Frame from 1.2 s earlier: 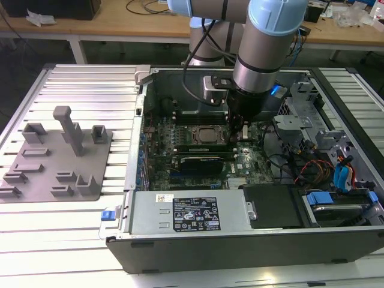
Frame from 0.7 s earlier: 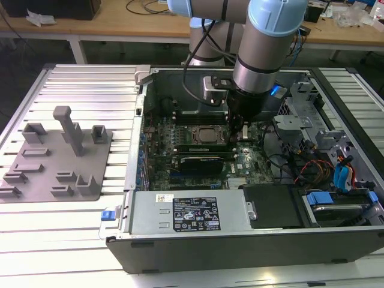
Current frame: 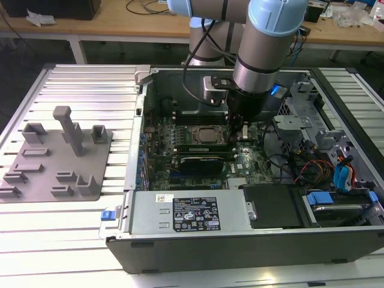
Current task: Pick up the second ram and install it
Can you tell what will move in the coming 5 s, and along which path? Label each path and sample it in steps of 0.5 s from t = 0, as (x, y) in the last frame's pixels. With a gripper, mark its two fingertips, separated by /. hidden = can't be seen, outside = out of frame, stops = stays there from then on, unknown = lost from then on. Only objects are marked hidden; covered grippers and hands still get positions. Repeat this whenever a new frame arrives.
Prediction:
gripper: (228, 152)/(228, 152) (230, 146)/(230, 146) (219, 147)/(219, 147) (206, 147)/(206, 147) (197, 148)/(197, 148) (195, 149)/(195, 149) (195, 151)/(195, 151) (195, 152)/(195, 152) (195, 153)/(195, 153) (195, 148)/(195, 148) (196, 147)/(196, 147)

